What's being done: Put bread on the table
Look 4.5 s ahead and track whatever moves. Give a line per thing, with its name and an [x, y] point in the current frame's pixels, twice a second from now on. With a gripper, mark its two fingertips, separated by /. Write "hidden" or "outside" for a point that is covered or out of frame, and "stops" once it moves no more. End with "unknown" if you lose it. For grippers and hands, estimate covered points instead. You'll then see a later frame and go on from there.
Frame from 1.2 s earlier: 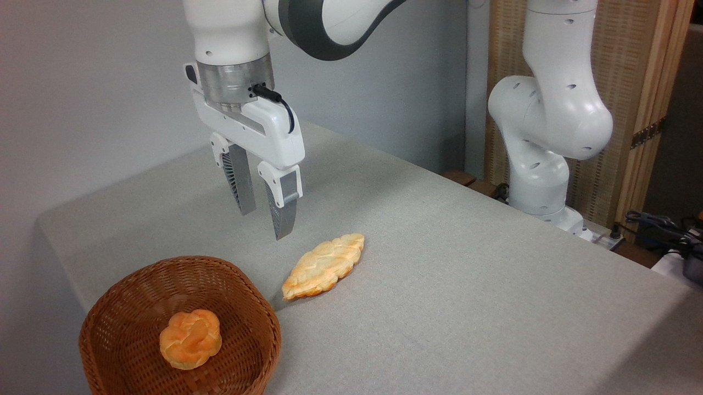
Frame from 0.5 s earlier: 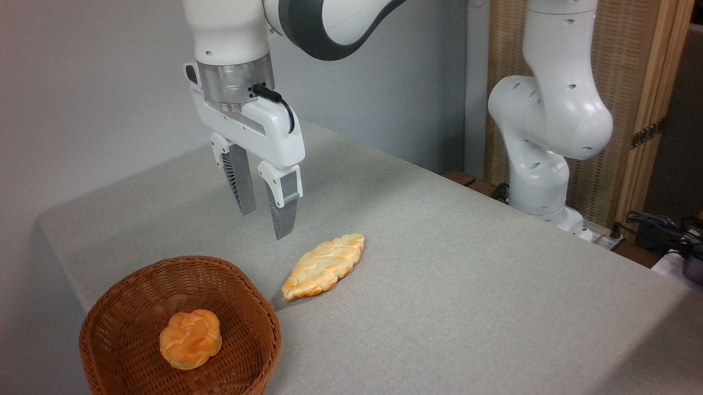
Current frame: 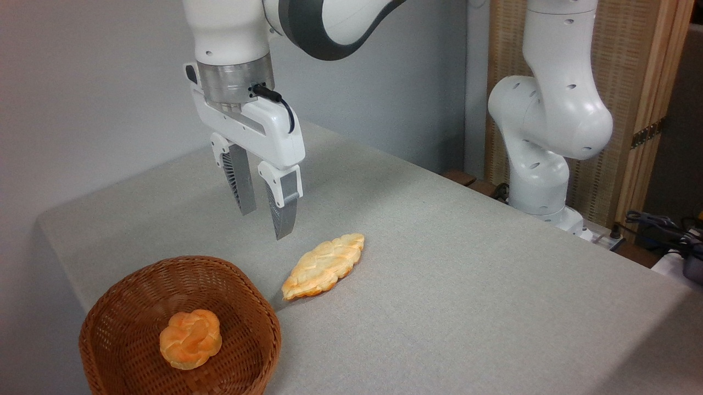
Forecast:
round orange bread roll: [190, 339] [190, 339] [190, 339] [189, 339] [188, 339] [188, 339] [182, 339] [219, 274] [296, 257] [323, 253]
robot gripper: [248, 212]/[283, 236] [223, 218]/[258, 245] [197, 257]/[233, 288] [186, 297]/[221, 330] [179, 327]/[214, 362] [179, 327]/[211, 361] [179, 326]/[198, 347] [215, 260]/[234, 280] [288, 246]/[312, 262] [297, 234]/[328, 254]

